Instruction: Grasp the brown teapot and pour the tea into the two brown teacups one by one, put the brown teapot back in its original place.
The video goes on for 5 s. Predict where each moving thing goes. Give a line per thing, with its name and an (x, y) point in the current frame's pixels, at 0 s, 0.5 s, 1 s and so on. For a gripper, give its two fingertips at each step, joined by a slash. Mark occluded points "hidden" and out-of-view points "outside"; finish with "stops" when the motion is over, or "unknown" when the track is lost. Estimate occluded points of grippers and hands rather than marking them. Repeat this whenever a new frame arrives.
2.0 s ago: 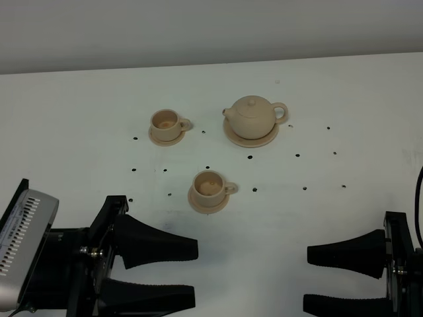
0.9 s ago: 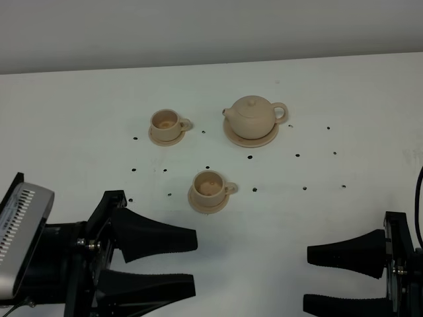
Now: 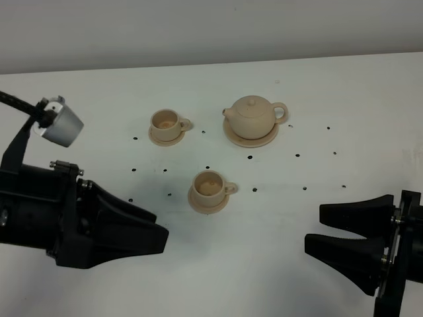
right gripper: (320, 214)/(305, 243) (324, 204)/(315, 226) (329, 195)/(325, 208) (334, 185)/(335, 193) (339, 177)/(341, 185) (338, 168)/(339, 176) (338, 161)/(339, 168) (338, 153)/(338, 161) (338, 151)/(339, 159) (336, 144)/(337, 153) (322, 119)/(326, 129)

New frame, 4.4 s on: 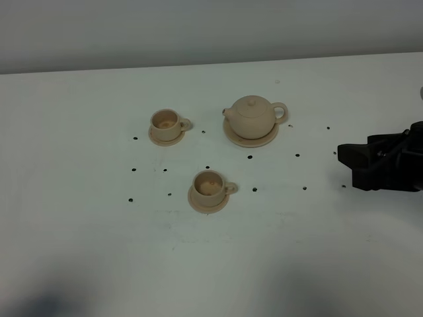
right gripper: (338, 149)/(339, 157) (325, 124)/(328, 134) (311, 99)/(316, 111) (303, 89)/(312, 102) (300, 91)/(311, 102) (298, 91)/(311, 101) (301, 79)/(318, 92) (294, 78)/(315, 86) (281, 84)/(306, 93) (278, 97)/(301, 105) (276, 109)/(296, 117)

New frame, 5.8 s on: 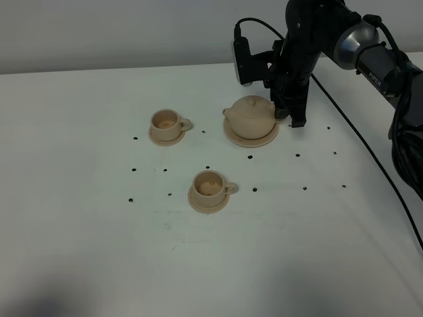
brown teapot: (253, 118) (253, 118) (253, 118) (253, 117) (253, 117) (251, 116) (249, 115) (248, 114) (247, 110) (236, 97) (212, 99)
right gripper: (280, 116)/(297, 125) (281, 117)/(298, 125) (283, 117)/(300, 126) (281, 115)/(298, 125) (278, 112)/(296, 124) (276, 111)/(293, 124) (274, 109)/(289, 123) (271, 108)/(286, 123) (270, 106)/(283, 121) (259, 95)/(266, 113) (236, 99)/(240, 117)

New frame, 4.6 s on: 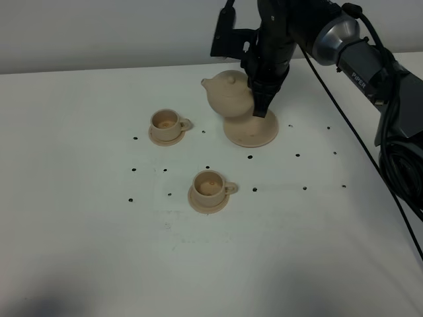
brown teapot: (232, 94) (205, 101) (204, 99) (205, 96) (201, 101) (200, 97) (199, 94) (198, 91) (197, 89) hidden (194, 83)
right gripper: (254, 92)/(260, 111) (228, 101)/(232, 120) (227, 98)/(230, 119) (229, 93)/(235, 114) (225, 93)/(231, 112) (222, 86)/(229, 104) (220, 81)/(226, 98) (218, 76)/(224, 92) (215, 71)/(222, 86) (211, 67)/(218, 82) (209, 65)/(216, 79)

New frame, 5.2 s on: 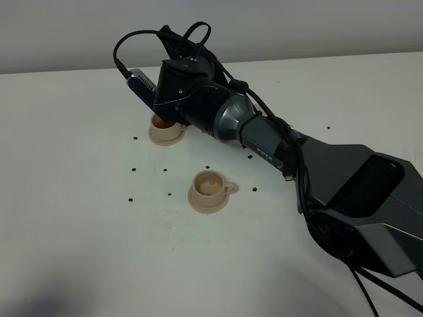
brown teapot: (194, 83) (193, 82) (192, 80) (189, 78) (188, 79) (189, 80) (196, 83) (200, 86) (184, 92) (173, 110) (179, 125)
right gripper: (209, 64)/(215, 78) (208, 62)/(215, 76) (207, 59)/(213, 73) (203, 57)/(209, 71) (202, 57)/(208, 71) (204, 61)/(211, 75) (216, 67)/(222, 81) (223, 79)/(227, 94) (210, 93)/(208, 107) (200, 113)/(194, 126) (205, 129)/(199, 141)

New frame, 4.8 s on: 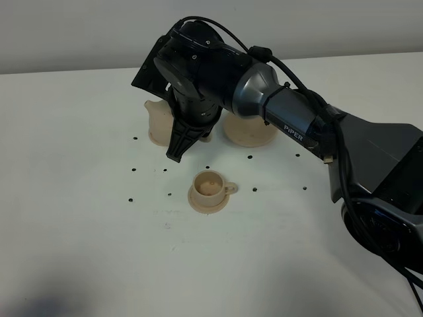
brown teapot: (176, 122) (185, 130) (197, 130) (211, 124) (225, 138) (239, 152) (251, 164) (249, 164) (248, 158) (246, 157) (243, 157)
right gripper: (202, 126)/(196, 139) (210, 133)/(203, 146) (223, 134)/(216, 147) (241, 130)/(233, 143) (254, 140)/(248, 153) (267, 151)/(264, 164) (277, 160)/(277, 173) (275, 155)/(278, 168) (271, 145)/(277, 158) (266, 141)/(273, 153) (260, 138)/(268, 151)

